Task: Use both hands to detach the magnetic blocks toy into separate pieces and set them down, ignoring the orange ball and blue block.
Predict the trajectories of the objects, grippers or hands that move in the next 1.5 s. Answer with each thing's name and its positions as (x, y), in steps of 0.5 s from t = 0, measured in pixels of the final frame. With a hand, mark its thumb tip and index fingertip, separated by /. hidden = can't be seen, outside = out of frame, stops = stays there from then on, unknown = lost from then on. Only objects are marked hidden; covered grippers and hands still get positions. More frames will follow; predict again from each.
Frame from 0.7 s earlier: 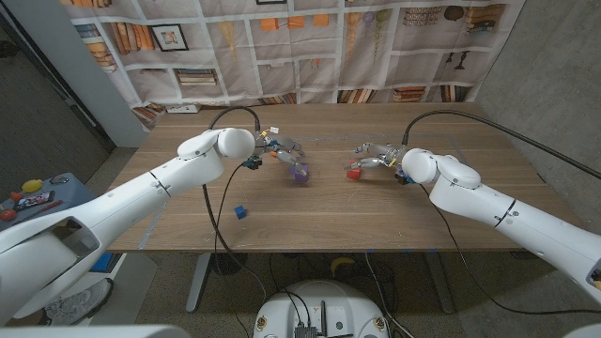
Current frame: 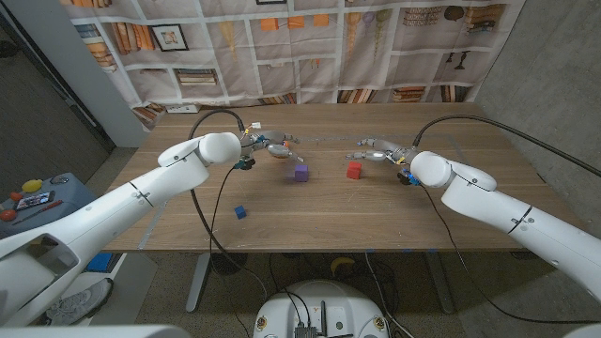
left hand: (303, 161)/(300, 142) (297, 151)/(291, 132) (289, 140)/(283, 126) (283, 131)/(276, 121)
right hand: (346, 157)/(356, 143) (349, 146)/(359, 137) (355, 139)/(362, 133) (359, 132)/(365, 130)

